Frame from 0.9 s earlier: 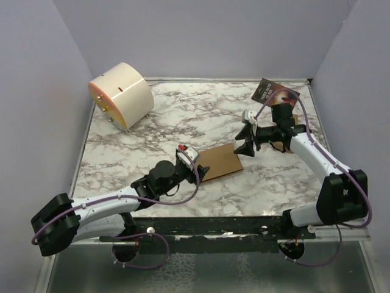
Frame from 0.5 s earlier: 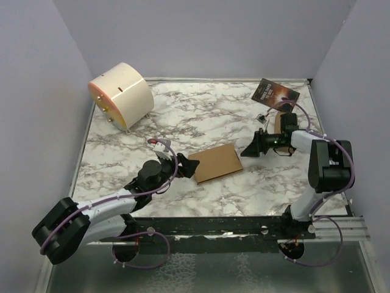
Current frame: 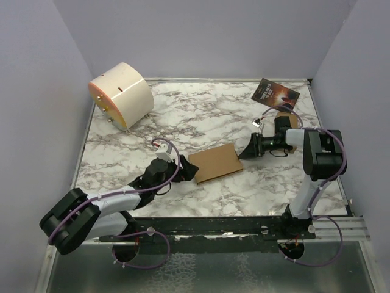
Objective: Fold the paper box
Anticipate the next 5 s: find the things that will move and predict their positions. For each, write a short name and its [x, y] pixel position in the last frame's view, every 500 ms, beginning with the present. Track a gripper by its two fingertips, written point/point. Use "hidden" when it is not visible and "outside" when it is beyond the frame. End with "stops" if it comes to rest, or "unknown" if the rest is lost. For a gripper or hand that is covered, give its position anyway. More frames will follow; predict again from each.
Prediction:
robot's left gripper: [183, 168]/[197, 167] [183, 173]/[198, 171] [186, 172]/[200, 168] [190, 171]/[202, 166] [192, 171]/[203, 166] [192, 171]/[204, 166] [193, 170]/[205, 166] [192, 171]/[204, 167] [199, 171]/[208, 165] [202, 170]/[208, 166] [203, 164]/[207, 162]

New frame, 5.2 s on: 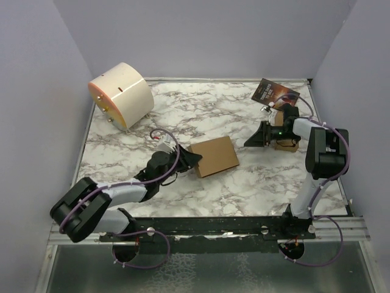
flat brown cardboard box: [214, 156] [183, 139] [162, 137] [160, 143] [159, 149] [158, 156] stops
robot's left gripper: [196, 157]/[201, 156] [176, 128]/[183, 128] [162, 130]/[170, 134] [162, 140]/[174, 151] [182, 151]/[199, 164] [175, 127]/[191, 129] [144, 84]/[160, 85] [140, 73]/[158, 77] [140, 75]/[158, 79] [141, 79]/[159, 83] [141, 81]/[159, 85]
robot's right gripper: [244, 144]/[245, 144] [246, 142]/[246, 139] [246, 142]/[246, 139] [246, 142]/[246, 139] [246, 142]/[246, 139] [254, 132]/[263, 118] [274, 79]/[297, 64] [283, 65]/[308, 53] [284, 65]/[310, 54] [285, 67]/[312, 56] [285, 68]/[311, 57]

